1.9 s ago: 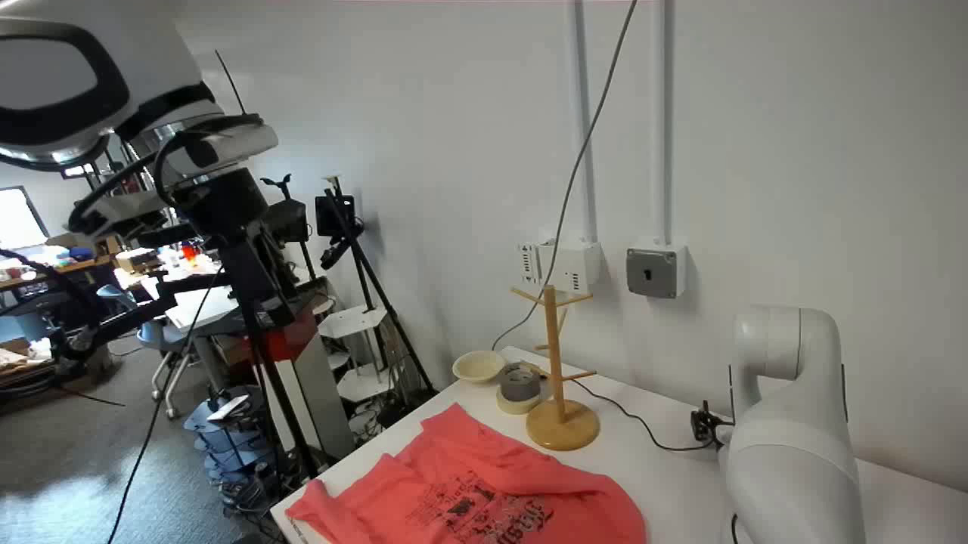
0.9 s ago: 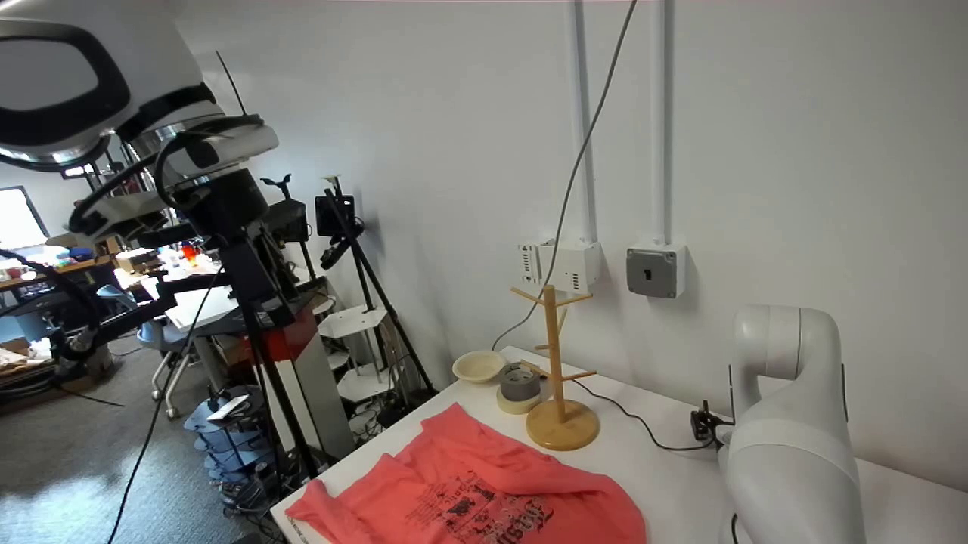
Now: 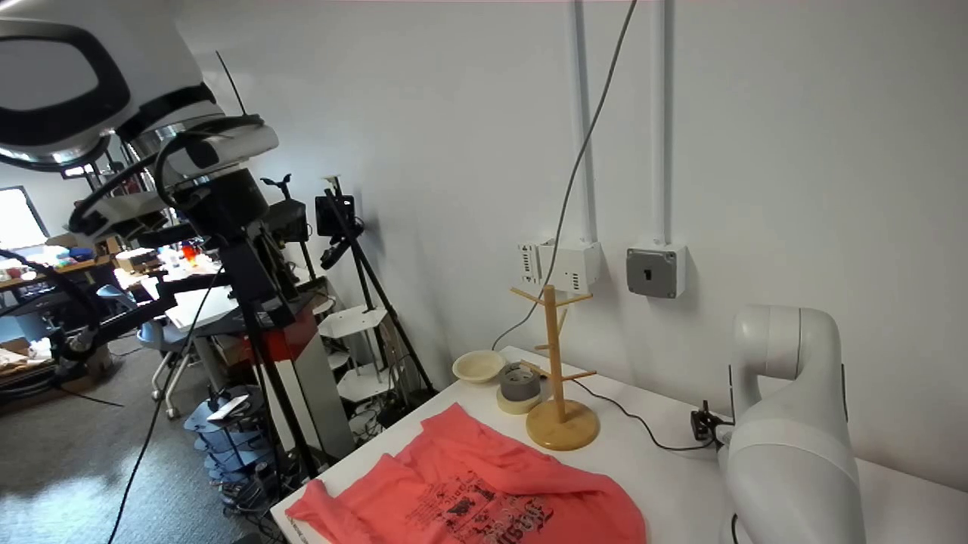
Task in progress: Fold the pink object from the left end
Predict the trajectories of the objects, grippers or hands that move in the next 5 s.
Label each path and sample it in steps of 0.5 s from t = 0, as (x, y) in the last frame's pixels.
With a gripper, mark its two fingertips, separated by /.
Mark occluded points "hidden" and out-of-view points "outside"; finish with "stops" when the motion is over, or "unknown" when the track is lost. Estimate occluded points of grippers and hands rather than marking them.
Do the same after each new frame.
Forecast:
gripper: (290, 322)/(294, 299) (290, 324)/(294, 300) (291, 327)/(295, 303) (290, 328)/(295, 304) (297, 309)/(301, 286) (357, 231)/(358, 217) (366, 227)/(366, 214) (375, 287)/(380, 266) (362, 367)/(376, 336) (361, 368)/(375, 338) (358, 399)/(376, 363)

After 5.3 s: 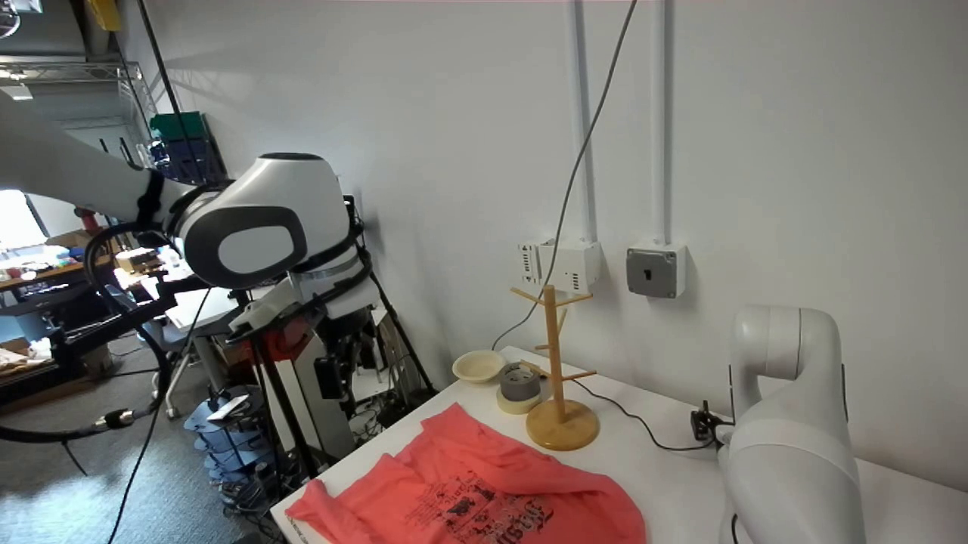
gripper: (352, 407)/(372, 369) (351, 408)/(370, 370) (350, 411)/(370, 373) (351, 435)/(372, 397) (351, 434)/(373, 395) (345, 441)/(366, 403) (336, 453)/(360, 416) (339, 468)/(363, 431) (335, 478)/(361, 441) (319, 506)/(346, 468) (319, 505)/(346, 468)

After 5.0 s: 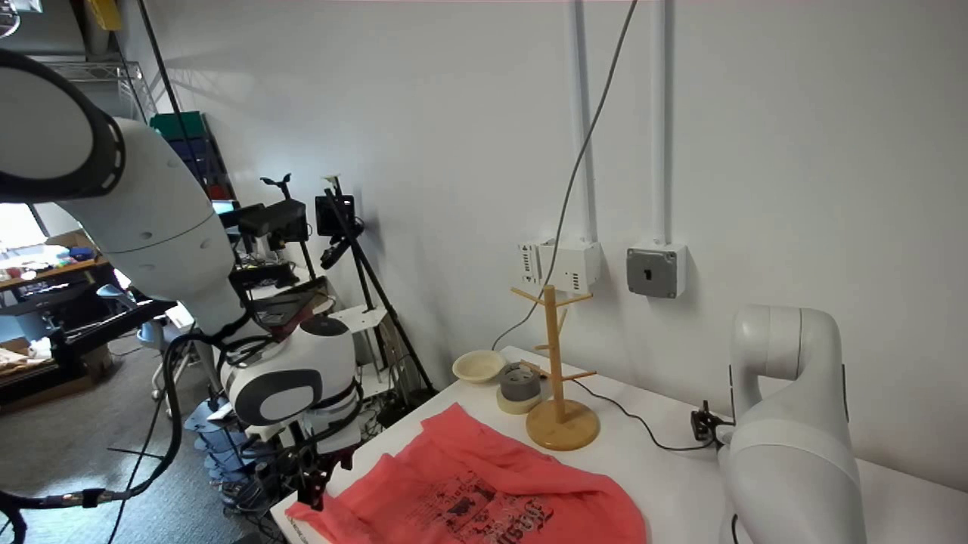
pink printed shirt: (473, 497) (473, 497) (473, 497) (473, 497) (473, 497) (473, 497) (471, 497) (470, 496) (482, 497) (496, 502) (502, 505)
gripper: (319, 505)/(346, 468) (313, 510)/(342, 473) (301, 530)/(331, 491) (309, 538)/(339, 499) (317, 535)/(343, 501) (329, 525)/(338, 513) (324, 507)/(325, 507) (324, 473)/(324, 473) (374, 495)/(374, 495) (416, 526)/(416, 526) (426, 538)/(435, 529)

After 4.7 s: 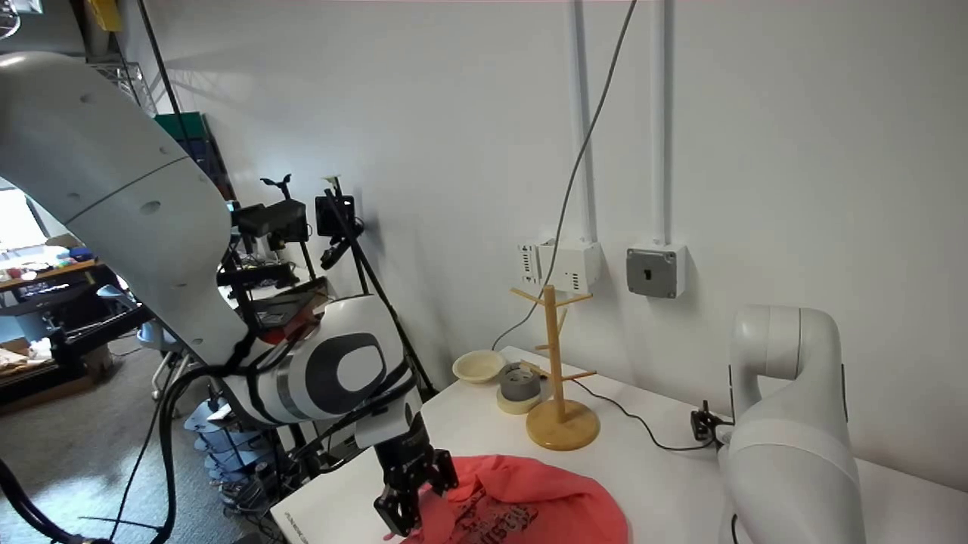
gripper: (433, 530)/(434, 529) (411, 542)/(431, 524) (386, 540)/(427, 503) (373, 495)/(407, 458) (373, 491)/(401, 453) (375, 492)/(399, 455) (388, 497)/(410, 461) (397, 496)/(412, 471) (408, 481)/(411, 476) (419, 471)/(422, 466) (461, 468)/(464, 463)

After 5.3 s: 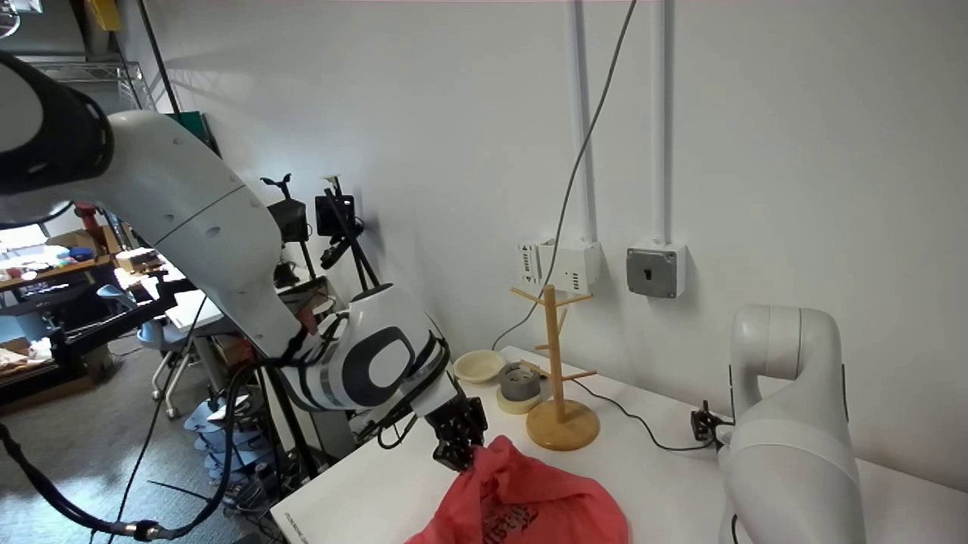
gripper: (480, 466)/(483, 460) (488, 452)/(490, 447) (478, 453)/(481, 448) (473, 456)/(475, 450) (473, 456)/(475, 450) (482, 469)/(486, 463) (510, 490)/(514, 484) (520, 486)/(526, 479) (520, 492)/(546, 461) (513, 484)/(550, 443) (474, 483)/(516, 444)

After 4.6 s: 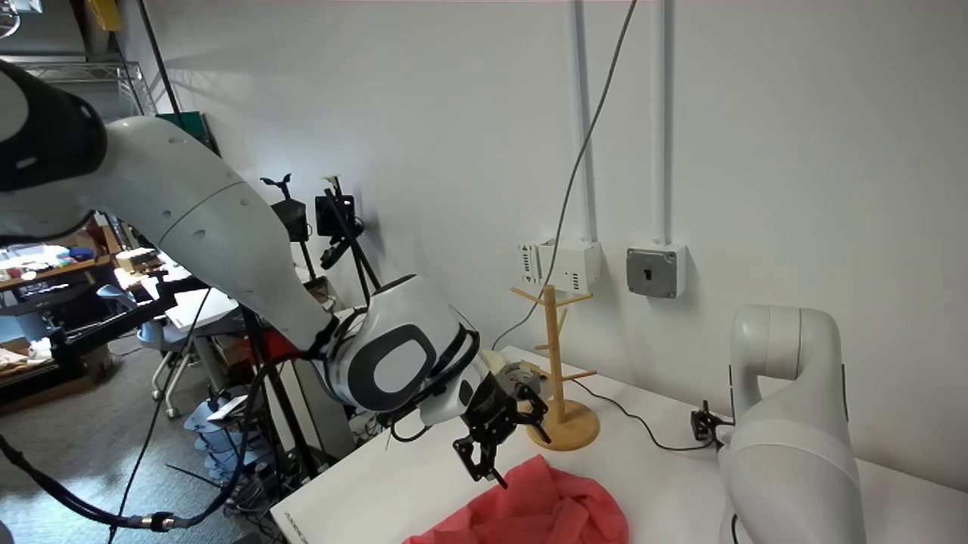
gripper: (507, 483)/(545, 442) (467, 482)/(509, 443) (450, 455)/(489, 412) (426, 432)/(467, 390) (411, 429)/(456, 391) (411, 437)/(454, 397) (439, 483)/(475, 438) (449, 485)/(480, 439) (450, 492)/(470, 447) (450, 502)/(453, 457) (446, 506)/(444, 463)

